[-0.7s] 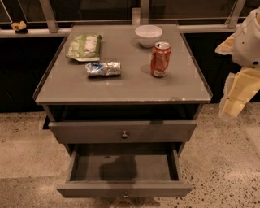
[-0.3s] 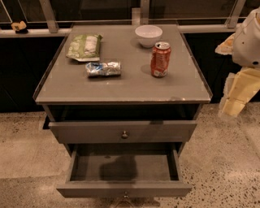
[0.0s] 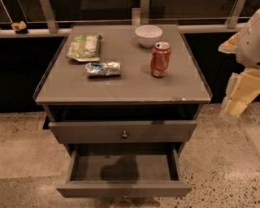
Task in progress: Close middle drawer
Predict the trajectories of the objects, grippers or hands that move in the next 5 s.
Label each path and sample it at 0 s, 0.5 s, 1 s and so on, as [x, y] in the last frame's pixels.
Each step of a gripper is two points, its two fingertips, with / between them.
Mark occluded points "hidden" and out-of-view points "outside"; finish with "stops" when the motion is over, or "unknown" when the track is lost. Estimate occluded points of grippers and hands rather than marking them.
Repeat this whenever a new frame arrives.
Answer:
robot gripper: [219, 49]/[227, 119] [233, 59]/[239, 139] outside outside outside [258, 131]/[256, 197] [258, 140]/[256, 197] [256, 156]/[253, 202] [251, 172]/[250, 206] [231, 194]/[232, 206] outside

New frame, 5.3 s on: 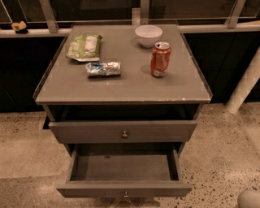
gray drawer with metal knob: [124, 171] [124, 171] [124, 171] [124, 171] [124, 171] [124, 166] [125, 159] [125, 155] stops
robot gripper: outside outside outside [184, 197]/[184, 206] [179, 194]/[180, 206] [179, 187]/[182, 206] [182, 175]/[182, 206] [188, 171]/[186, 206] [191, 170]/[187, 206] [184, 167]/[182, 204] [175, 163]/[178, 201]

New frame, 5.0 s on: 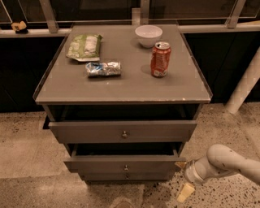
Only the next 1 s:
gray drawer with metal knob: [125, 154] [125, 151] [125, 148]
robot gripper: [175, 163]/[178, 201] [174, 159]/[173, 193] [177, 156]/[171, 185]

